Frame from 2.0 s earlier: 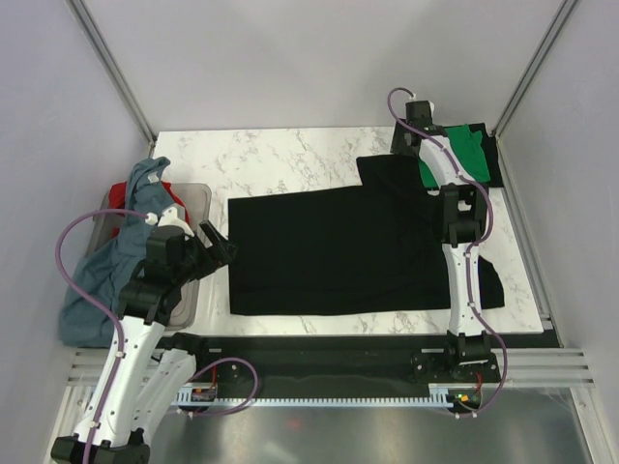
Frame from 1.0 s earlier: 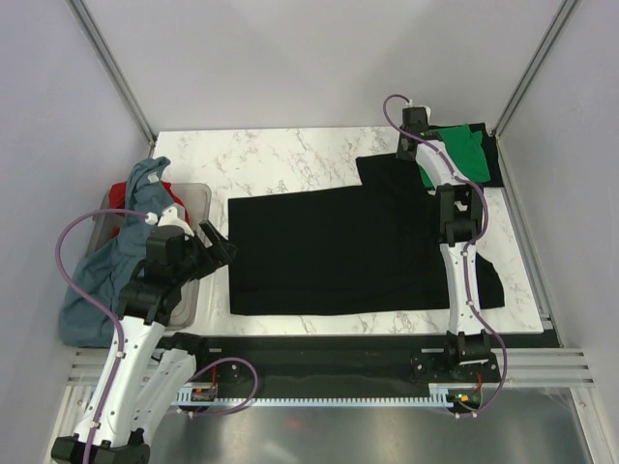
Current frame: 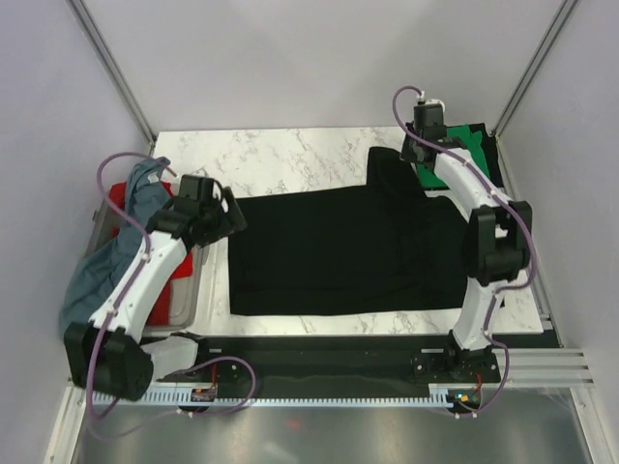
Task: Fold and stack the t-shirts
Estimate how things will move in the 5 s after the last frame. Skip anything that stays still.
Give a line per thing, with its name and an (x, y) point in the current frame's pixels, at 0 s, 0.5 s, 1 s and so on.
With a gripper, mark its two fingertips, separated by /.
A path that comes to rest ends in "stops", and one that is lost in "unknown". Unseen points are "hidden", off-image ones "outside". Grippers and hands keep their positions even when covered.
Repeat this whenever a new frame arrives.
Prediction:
black t-shirt: (360, 246) (358, 248) (356, 253) (356, 252) (356, 254) (359, 257) (359, 261) (358, 264) (356, 265) (355, 265) (335, 259)
robot's left gripper: (218, 237)/(245, 224) (233, 200)/(255, 192) (225, 206)/(244, 198) (238, 198)/(241, 197) (240, 205)/(240, 205) (234, 206)/(234, 206) (236, 209)/(236, 209) (234, 231)/(234, 231) (215, 261)/(241, 251) (237, 243)/(263, 236) (262, 255)/(287, 253)
robot's right gripper: (409, 154)/(409, 154) (408, 191)/(408, 191) (403, 217)/(403, 217) (403, 225)/(403, 225) (415, 215)/(415, 215) (444, 226)/(444, 226) (454, 230)/(454, 230) (457, 245)/(457, 245) (459, 253)/(475, 273) (419, 251)/(438, 272) (388, 240)/(407, 259)

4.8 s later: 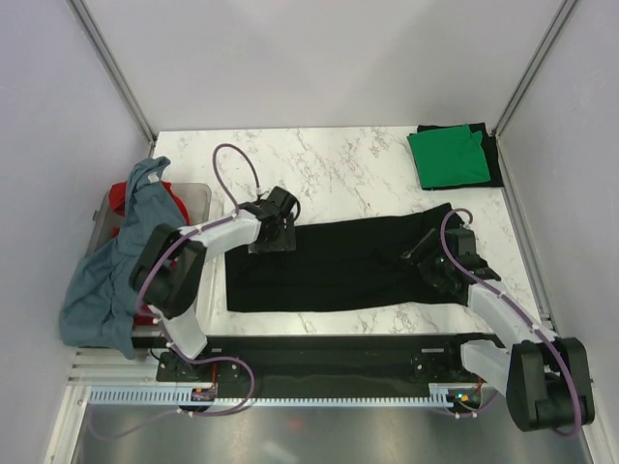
black t-shirt: (350, 262) (319, 256) (319, 242) (325, 230) (327, 226) (327, 226) (327, 226) (328, 224) (330, 229) (331, 219) (330, 201)
robot's left gripper: (261, 251)/(287, 249) (259, 274)/(284, 272) (276, 299)/(302, 297) (307, 306)/(334, 304) (282, 296)/(310, 294) (264, 314)/(289, 311) (272, 321)/(292, 317) (287, 315)/(287, 315) (287, 318)/(287, 318) (297, 287)/(297, 287) (283, 224)/(283, 224)
robot's right gripper: (403, 257)/(423, 277) (357, 218)/(376, 235) (317, 188)/(336, 201) (323, 155)/(343, 163) (346, 142)/(373, 146) (361, 307)/(386, 310) (356, 310)/(370, 313) (368, 310)/(368, 310) (379, 323)/(379, 323) (375, 289)/(375, 289) (377, 228)/(377, 228)

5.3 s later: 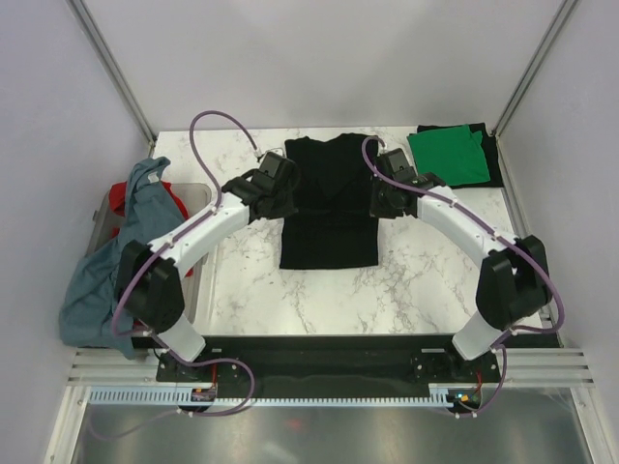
robot's left gripper: (288, 211)/(288, 211) (290, 199)/(290, 199) (284, 171)/(305, 166) (267, 214)/(288, 210) (242, 260)/(264, 257) (241, 266)/(262, 263) (254, 270)/(275, 265) (261, 262)/(281, 255) (266, 270)/(282, 264) (278, 262)/(289, 257) (286, 258)/(286, 258)
robot's right gripper: (375, 214)/(375, 214) (371, 207)/(371, 207) (357, 169)/(376, 173) (342, 205)/(361, 208) (319, 212)/(336, 213) (346, 159)/(363, 163) (361, 225)/(382, 231) (365, 256)/(379, 261) (374, 261)/(374, 261) (371, 261)/(371, 261) (369, 262)/(369, 262)

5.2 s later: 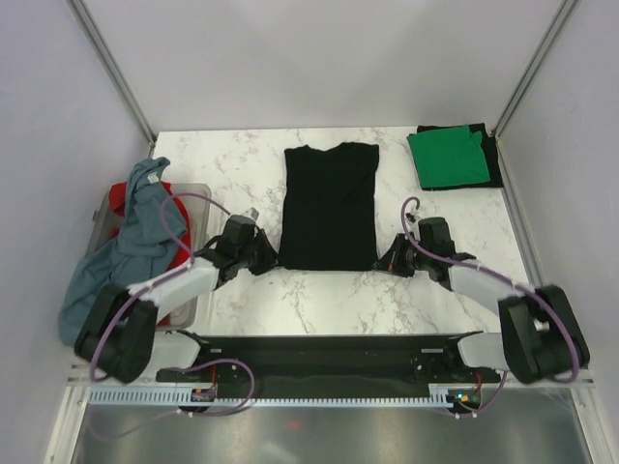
black t-shirt: (330, 207) (327, 236) (330, 244) (328, 241) (325, 236) (322, 231) (322, 231) (322, 231) (323, 234) (318, 250) (316, 257)
robot's left gripper: (284, 262)/(284, 262) (287, 284)/(287, 284) (280, 249)/(280, 249) (271, 232)/(271, 232) (258, 207)/(278, 195) (263, 207)/(289, 196) (263, 279)/(284, 273) (285, 275)/(295, 272) (284, 266)/(284, 266) (255, 290)/(276, 285) (241, 271)/(266, 268)
robot's right gripper: (374, 267)/(374, 267) (380, 275)/(380, 275) (383, 235)/(383, 235) (374, 210)/(374, 210) (341, 170)/(365, 177) (359, 221)/(383, 228) (366, 244)/(384, 249) (368, 252)/(384, 256) (379, 261)/(379, 261) (369, 282)/(394, 290) (357, 244)/(384, 250)

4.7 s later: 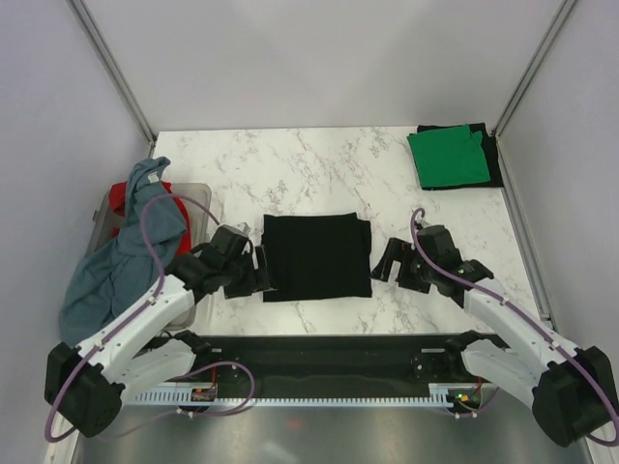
black t-shirt: (316, 257) (316, 257) (319, 255) (344, 236) (412, 180) (431, 157) (439, 143) (444, 145) (450, 153) stops
robot's left gripper: (251, 291)/(275, 286) (237, 270)/(261, 267) (235, 269)/(260, 267) (229, 265)/(255, 263) (227, 264)/(252, 261) (228, 264)/(254, 262) (229, 265)/(254, 262) (229, 265)/(255, 263) (230, 265)/(255, 263) (226, 264)/(251, 261) (223, 263)/(250, 260)
robot's right gripper: (371, 275)/(398, 283) (350, 236)/(377, 241) (349, 232)/(354, 233) (366, 204)/(366, 204) (419, 143)/(419, 143) (441, 117)/(441, 117) (458, 103)/(458, 103) (461, 107)/(461, 107) (494, 121)/(523, 128) (489, 82)/(520, 102) (344, 273)/(373, 271)

